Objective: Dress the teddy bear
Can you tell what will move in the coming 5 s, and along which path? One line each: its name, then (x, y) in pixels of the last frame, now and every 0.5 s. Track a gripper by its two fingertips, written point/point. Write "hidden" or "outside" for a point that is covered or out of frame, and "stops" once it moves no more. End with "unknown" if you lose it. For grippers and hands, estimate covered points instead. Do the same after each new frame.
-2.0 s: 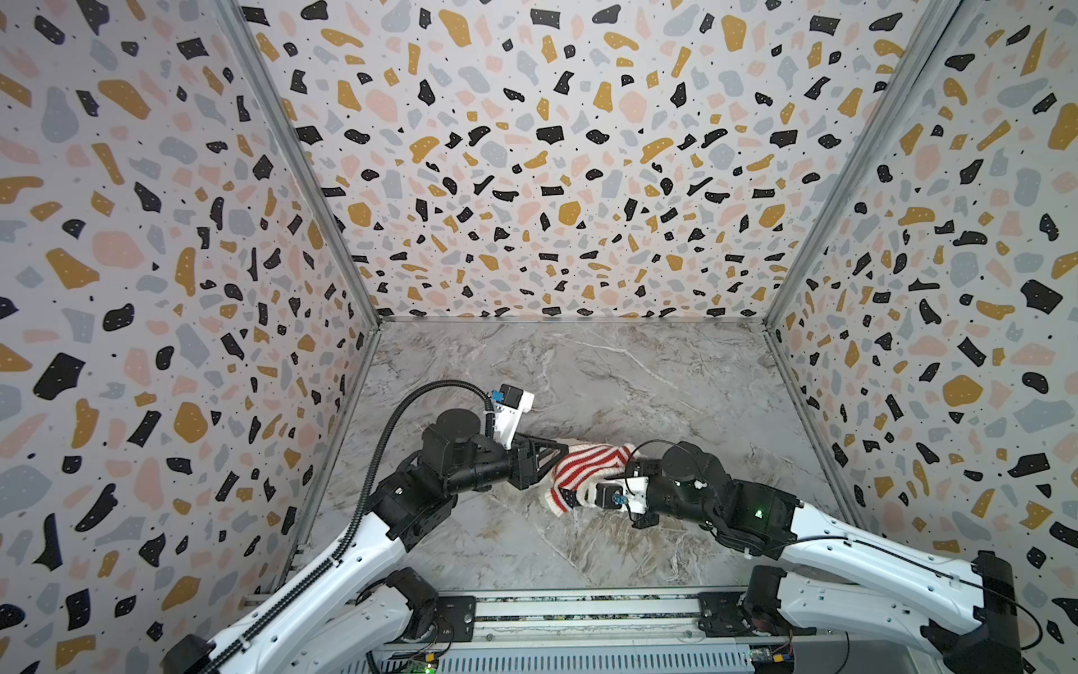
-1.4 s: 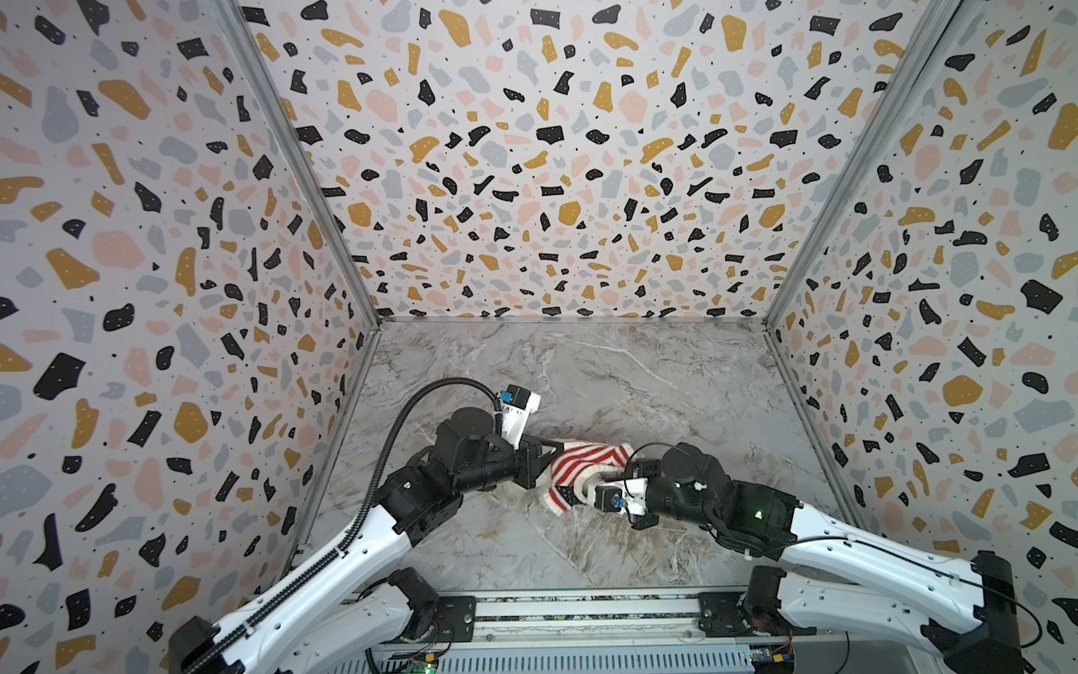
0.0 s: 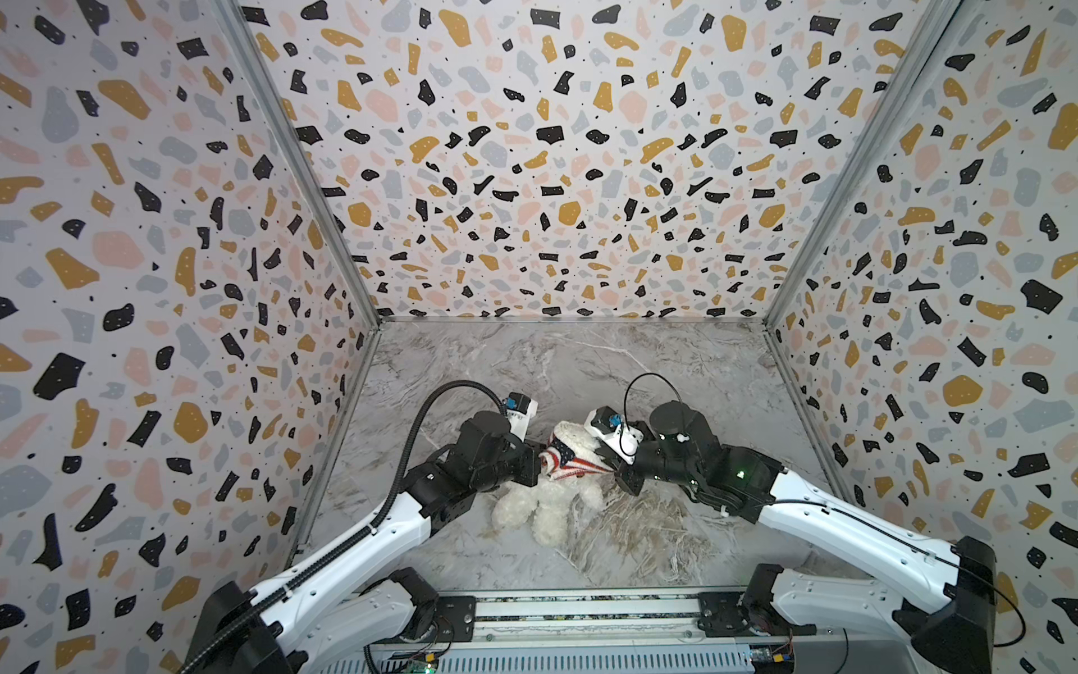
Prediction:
white teddy bear: (561, 479) (571, 433) (584, 418) (590, 415) (590, 416) (591, 417) (589, 424) (584, 433) (584, 436) (580, 437) (576, 437)
red and white striped sweater: (571, 460) (595, 416) (605, 414) (609, 413) (610, 414) (611, 417) (612, 427) (610, 441) (608, 443) (593, 439) (585, 433)
robot's left gripper: (547, 449)/(553, 450) (516, 417)/(544, 421) (584, 449)/(592, 452) (607, 443)/(613, 445) (615, 441)/(618, 442) (623, 444)/(623, 444) (617, 477)/(617, 477) (594, 479)/(594, 479) (589, 469)/(589, 469) (558, 450)/(558, 450) (563, 450)/(575, 454)
robot's right gripper: (590, 451)/(590, 450) (606, 421)/(606, 421) (615, 420)/(616, 420) (615, 423)/(615, 424) (616, 425)/(617, 426) (618, 425)/(618, 425) (620, 426)/(620, 426) (624, 437)/(624, 437) (624, 438)/(625, 439) (615, 437)/(616, 437) (606, 432)/(607, 432)

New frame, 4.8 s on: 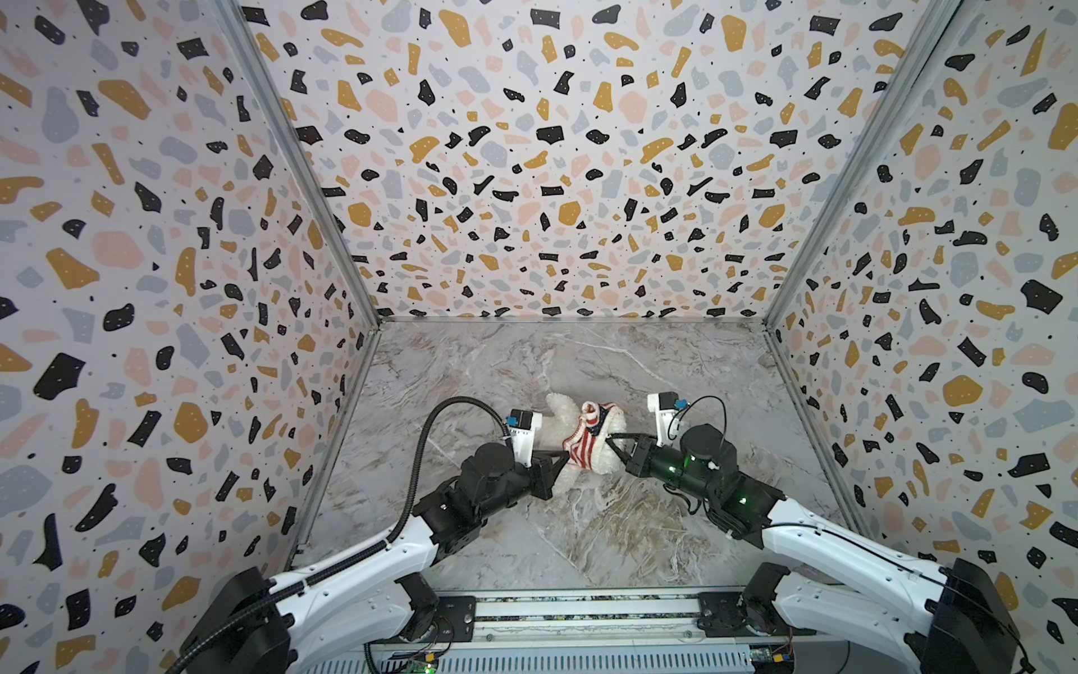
white teddy bear: (578, 438) (573, 435) (569, 435) (563, 446) (556, 456) (545, 463) (537, 466) (541, 467) (551, 468) stops
red and white striped sweater: (584, 436) (586, 428) (581, 428) (572, 432) (556, 433) (545, 435) (547, 445) (554, 458) stops
robot's left gripper: (568, 454)/(568, 454) (559, 445)/(573, 450) (569, 442)/(577, 445) (561, 429)/(561, 429) (530, 413)/(530, 413) (522, 416)/(522, 416) (517, 415)/(517, 415) (512, 423)/(520, 423) (521, 432)/(537, 439) (554, 447)/(566, 453) (546, 427)/(546, 427)
robot's right gripper: (607, 437)/(608, 437) (605, 432)/(606, 432) (600, 434)/(601, 434) (600, 438)/(601, 438) (585, 463)/(585, 462) (582, 480)/(582, 479) (576, 485)/(577, 484) (591, 474)/(591, 473) (602, 461)/(603, 460) (598, 463)/(598, 462) (586, 480)/(587, 479)

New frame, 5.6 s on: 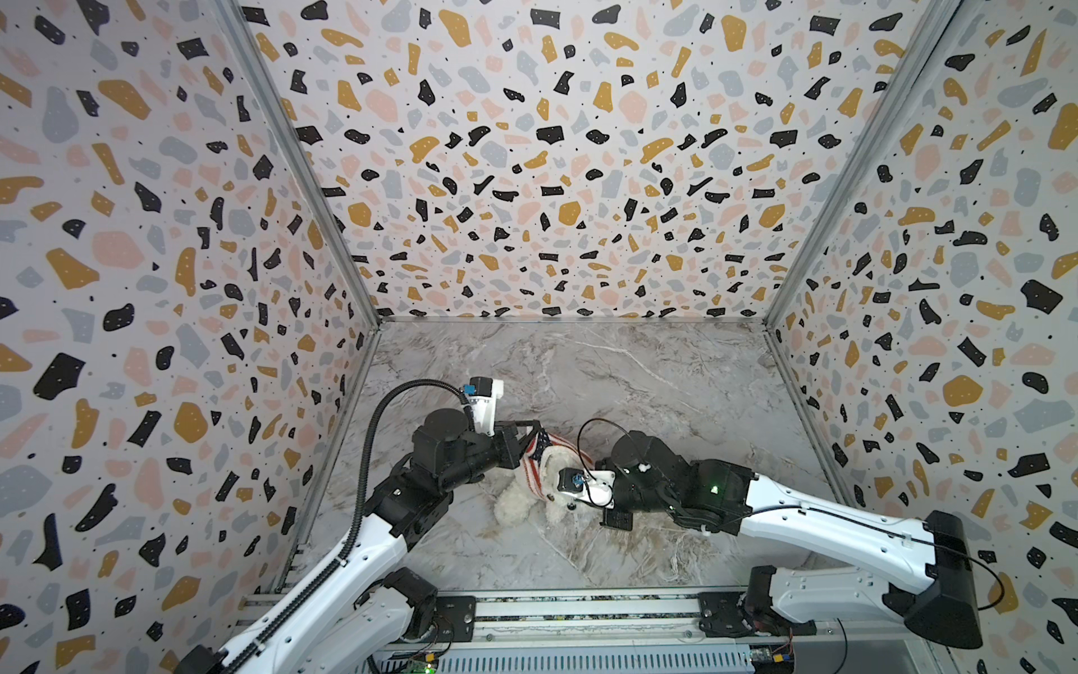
white teddy bear: (542, 482) (538, 483) (540, 474) (541, 468) (540, 467) (545, 464) (550, 452) (555, 440) (561, 431) (571, 428) (581, 424)
red and white striped sweater: (541, 460) (535, 462) (531, 459) (532, 457) (534, 457) (537, 456) (546, 443) (555, 431) (563, 421) (568, 417) (573, 412)
robot's left gripper: (538, 423)/(538, 423) (531, 422)/(531, 422) (527, 417)/(527, 417) (511, 422)/(527, 423) (511, 446)/(518, 446) (513, 447)/(522, 444) (525, 440)/(526, 440) (531, 416)/(531, 416) (535, 416)/(535, 416) (531, 421)/(533, 421) (529, 429)/(533, 429)
robot's right gripper: (573, 501)/(573, 500) (557, 535)/(557, 533) (578, 483)/(578, 482) (582, 472)/(583, 471) (585, 469)/(585, 468) (587, 472)/(588, 470) (592, 460)/(592, 459) (607, 427)/(607, 426) (619, 414)/(620, 413) (628, 411)/(629, 411) (631, 419)/(631, 418)

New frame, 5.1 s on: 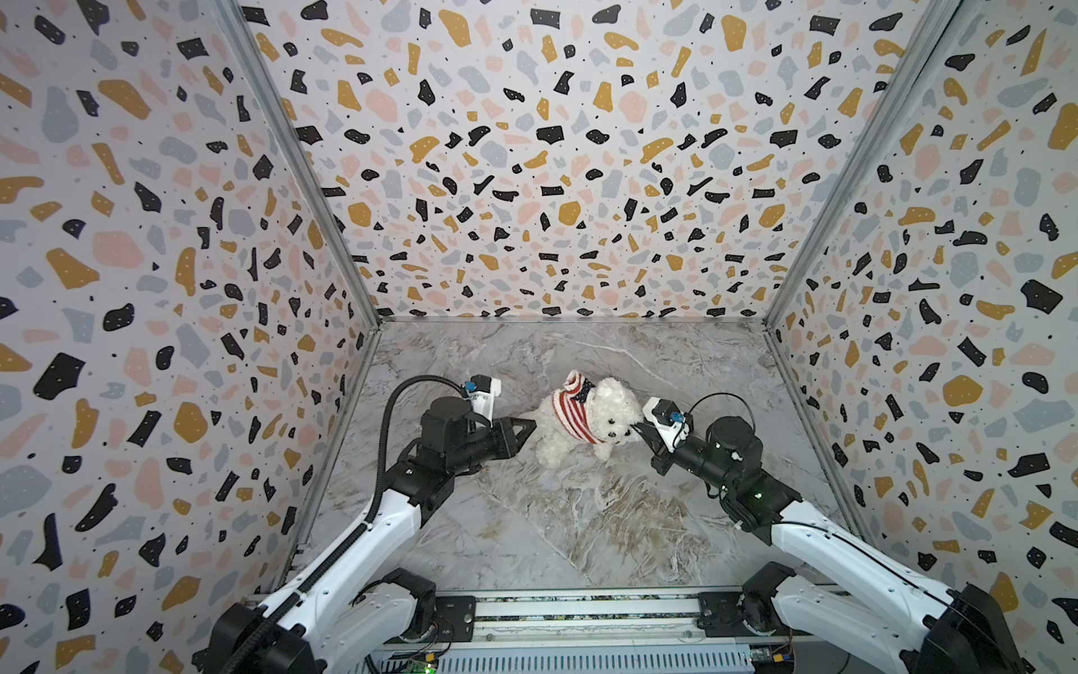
white teddy bear: (583, 423) (575, 429) (568, 435) (568, 435) (569, 435) (571, 435) (574, 438) (576, 454) (580, 464) stops
red and white striped sweater: (574, 411) (568, 418) (561, 425) (561, 425) (562, 426) (563, 427) (565, 432) (569, 449) (573, 458) (579, 458) (583, 455)
robot's left gripper: (531, 425)/(536, 424) (536, 404)/(541, 402) (537, 407)/(543, 406) (543, 410)/(549, 410) (544, 413)/(551, 413) (546, 418)/(549, 418) (542, 420)/(542, 420) (531, 454)/(531, 454) (529, 468)/(529, 468) (533, 473)/(533, 473) (539, 469)/(539, 469)
robot's right gripper: (629, 421)/(629, 420) (617, 434)/(617, 433) (617, 435)/(617, 434) (617, 435)/(617, 434) (617, 436)/(618, 435) (619, 435)/(619, 434) (628, 428)/(629, 427) (634, 424)/(635, 423) (642, 422)/(642, 422) stops

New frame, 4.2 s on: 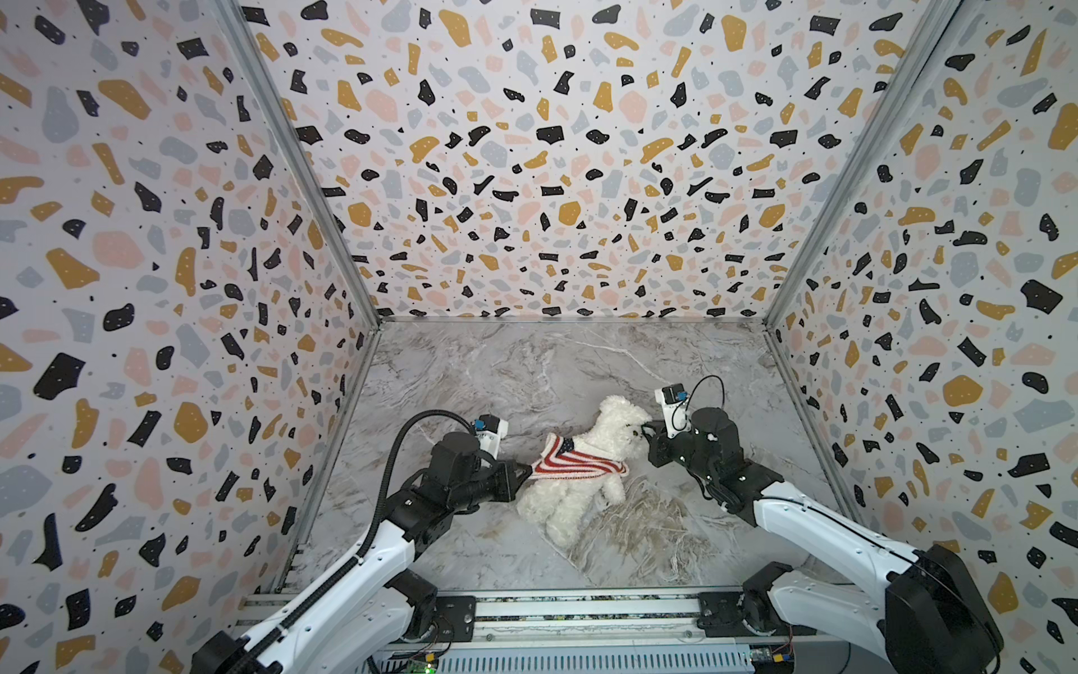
red and white striped sweater: (576, 460) (580, 457) (584, 453) (582, 449) (579, 445) (578, 436) (572, 437) stops
robot's left gripper: (530, 469)/(530, 469) (533, 472)/(533, 472) (551, 461)/(551, 461) (567, 459)/(567, 459) (565, 453)/(565, 453) (544, 448)/(560, 449) (551, 457)/(568, 458) (546, 457)/(559, 457) (546, 456)/(558, 457) (537, 456)/(554, 459) (541, 477)/(560, 480)
robot's right gripper: (642, 423)/(643, 423) (649, 426)/(650, 426) (649, 425)/(650, 425) (638, 426)/(638, 426) (629, 427)/(629, 427) (636, 432)/(637, 432) (623, 443)/(623, 443) (625, 454)/(636, 454) (623, 458)/(631, 457) (622, 454)/(622, 454) (617, 453)/(617, 453)

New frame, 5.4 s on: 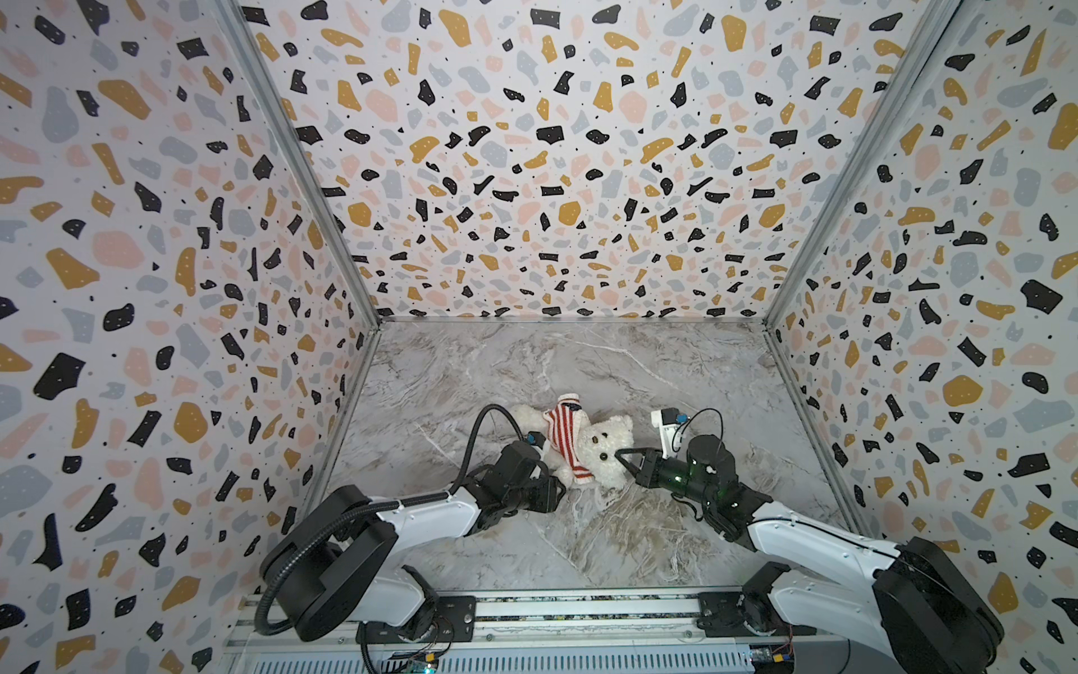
white teddy bear: (573, 445) (576, 445) (569, 452) (566, 449) (561, 451) (556, 456) (552, 461) stops
red and white striped sweater: (566, 440) (571, 438) (566, 452) (566, 453) (564, 457) (560, 462) stops
robot's left gripper: (547, 487)/(566, 490) (562, 480)/(563, 480) (561, 469)/(562, 469) (563, 471)/(563, 471) (563, 477)/(564, 477) (560, 482)/(561, 483) (553, 484)/(553, 484) (555, 488)/(556, 488) (556, 489)/(557, 489) (542, 476)/(542, 477) (526, 452)/(540, 455)
robot's right gripper: (617, 452)/(618, 453) (622, 448)/(625, 449) (628, 453)/(643, 453) (609, 467)/(630, 457) (599, 457)/(619, 450) (605, 453)/(612, 450) (593, 474)/(614, 450) (591, 476)/(606, 449) (595, 459)/(600, 449) (602, 455)/(603, 455) (585, 463)/(585, 463)

